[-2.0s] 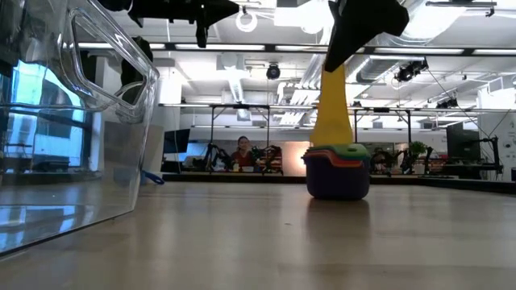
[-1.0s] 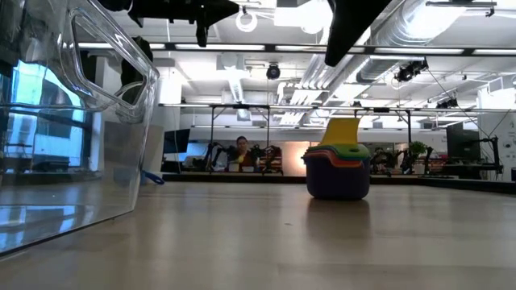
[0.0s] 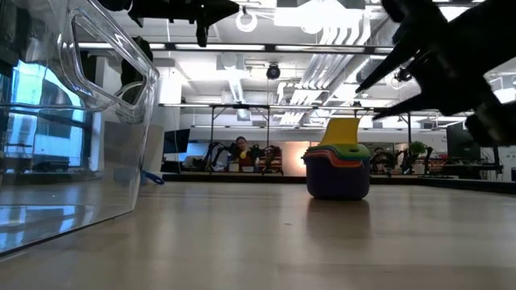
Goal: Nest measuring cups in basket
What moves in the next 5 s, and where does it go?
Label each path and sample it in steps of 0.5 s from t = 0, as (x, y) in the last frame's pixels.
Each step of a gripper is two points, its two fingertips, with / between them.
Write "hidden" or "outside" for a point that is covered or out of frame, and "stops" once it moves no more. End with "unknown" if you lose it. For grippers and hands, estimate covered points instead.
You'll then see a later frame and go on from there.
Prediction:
yellow measuring cup: (339, 138) (339, 138) (339, 140) (348, 133) (349, 120) (379, 104) (379, 110) (369, 131) (374, 136) (375, 128) (377, 129)
stack of purple, red, orange and green measuring cups: (337, 172) (337, 172) (337, 171) (361, 165) (373, 171) stops
robot's right gripper: (356, 92)/(370, 115) (336, 119)/(351, 140) (333, 125)/(342, 138) (333, 123)/(333, 123) (331, 108)/(331, 108) (365, 92)/(365, 92) (364, 94)/(364, 95) (353, 116)/(353, 117) (351, 97)/(368, 130) (370, 81)/(389, 112) (407, 69)/(431, 103)

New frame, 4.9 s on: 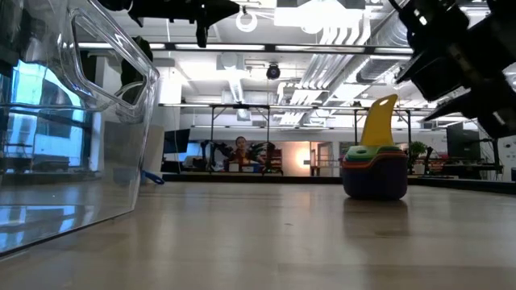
yellow measuring cup: (377, 129) (377, 129) (376, 129) (374, 128) (364, 133) (338, 99) (324, 114) (335, 149) hidden hidden hidden
stack of purple, red, orange and green measuring cups: (374, 172) (374, 172) (374, 172) (374, 172) (365, 170) stops
robot's left gripper: (240, 9)/(240, 8) (240, 9)/(240, 8) (240, 10)/(240, 8) (240, 10)/(240, 9) (237, 10)/(237, 9) outside (217, 2)/(217, 1) (235, 44)/(235, 42) (242, 48)/(242, 47) (212, 63)/(212, 62) (141, 138)/(145, 136)
robot's right gripper: (397, 83)/(422, 117) (412, 80)/(413, 82) (374, 76)/(399, 114) (354, 85)/(375, 117) (368, 110)/(370, 113) (360, 69)/(360, 70) (317, 93)/(317, 93) (345, 141)/(345, 141) (350, 167)/(351, 168) (337, 145)/(348, 158) (331, 119)/(341, 133)

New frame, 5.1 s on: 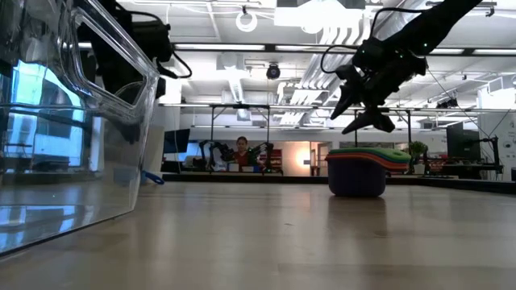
stack of purple, red, orange and green measuring cups: (362, 170) (362, 170) (362, 170) (362, 170) (362, 170) (362, 170) (362, 170) (362, 170) (326, 169) (289, 169) (281, 169)
blue measuring cup: (135, 176) (135, 176) (134, 176) (138, 172) (215, 104) (289, 71) (299, 68) (294, 70) (278, 62) (260, 59) (247, 68)
robot's left gripper: (136, 143)/(143, 141) (134, 154)/(138, 154) (127, 171)/(132, 173) (125, 172)/(125, 172) (205, 96)/(205, 96) (277, 70)/(277, 70) (282, 70)/(282, 70) (280, 69)/(280, 69) (263, 58)/(263, 58) (240, 55)/(240, 55) (224, 63)/(224, 63)
robot's right gripper: (331, 120)/(341, 133) (332, 123)/(343, 135) (332, 123)/(343, 135) (331, 119)/(342, 132) (334, 83)/(342, 99) (378, 102)/(389, 116) (404, 162)/(406, 164) (386, 175)/(386, 175) (354, 178)/(354, 178) (308, 163)/(308, 163) (350, 132)/(350, 132)

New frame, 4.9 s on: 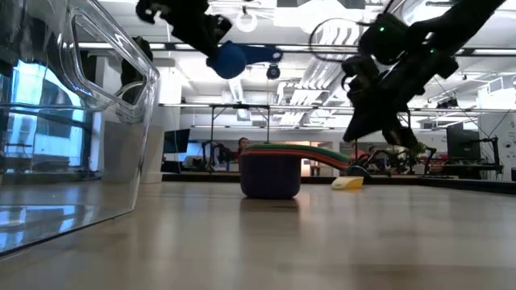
stack of purple, red, orange and green measuring cups: (281, 169) (281, 169) (281, 169) (282, 169) (285, 169) (291, 169) stops
blue measuring cup: (239, 59) (281, 106) (282, 117) (284, 129) (289, 142) (294, 153) stops
robot's left gripper: (217, 58)/(216, 58) (249, 112)/(249, 112) (259, 127)/(259, 128) (247, 136)/(246, 137) (263, 138)/(260, 140) (272, 135)/(259, 140) (252, 103)/(245, 105) (247, 117)/(247, 117) (240, 141)/(240, 141) (250, 144)/(250, 144) (244, 140)/(244, 140)
robot's right gripper: (344, 143)/(344, 143) (368, 116)/(368, 116) (371, 117)/(371, 117) (371, 118)/(371, 118) (371, 118)/(371, 118) (371, 118)/(371, 118) (370, 129)/(370, 129) (342, 163)/(342, 163) (340, 174)/(340, 174) (346, 169)/(346, 169) (347, 162)/(347, 162)

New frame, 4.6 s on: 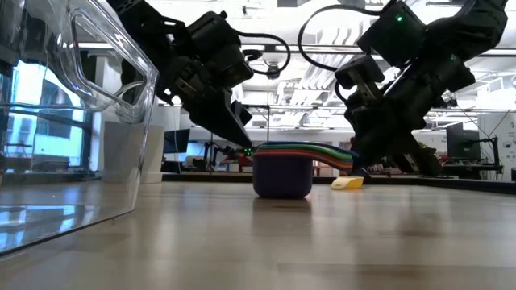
yellow measuring cup: (347, 183) (347, 183) (347, 183) (347, 183) (347, 183) (349, 182) (333, 124) (301, 102) (294, 121) (297, 140) (298, 147)
robot's left gripper: (249, 146)/(249, 146) (246, 131)/(246, 131) (235, 81)/(235, 81) (230, 80)/(230, 80) (230, 82)/(230, 82) (230, 82)/(230, 82) (227, 89)/(227, 89) stops
robot's right gripper: (346, 169)/(346, 169) (347, 163)/(347, 163) (357, 143)/(357, 143) (353, 148)/(365, 157) (349, 172)/(367, 177) (353, 185)/(366, 188) (325, 142)/(325, 143) (280, 107)/(280, 107) (282, 138)/(282, 138) (280, 135)/(288, 140) (338, 126)/(348, 135)

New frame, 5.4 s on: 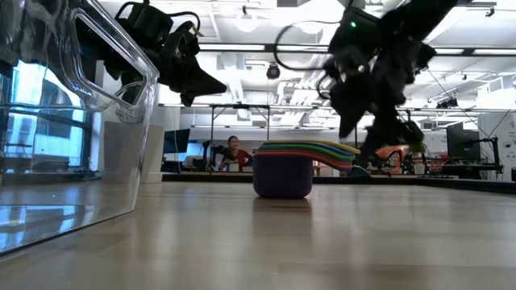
yellow measuring cup: (298, 147) (298, 147) (298, 147) (297, 147) (297, 147) (297, 147) (297, 147) (297, 147) (297, 147) (299, 145) (305, 139)
robot's left gripper: (227, 90)/(227, 90) (227, 90)/(227, 90) (227, 90)/(227, 90) (227, 90)/(227, 90) (226, 90)/(226, 90) (224, 96)/(224, 96) (223, 101)/(223, 101) (224, 102)/(224, 102) (224, 103)/(224, 103) (221, 109)/(221, 109) (221, 109)/(221, 109)
robot's right gripper: (341, 138)/(358, 157) (352, 166)/(354, 168) (343, 158)/(343, 158) (337, 148)/(337, 148) (338, 155)/(338, 155) (363, 136)/(375, 149) (453, 139)/(473, 180) (376, 126)/(391, 167) (339, 138)/(351, 180) (317, 131)/(326, 177) (300, 144)/(312, 190)

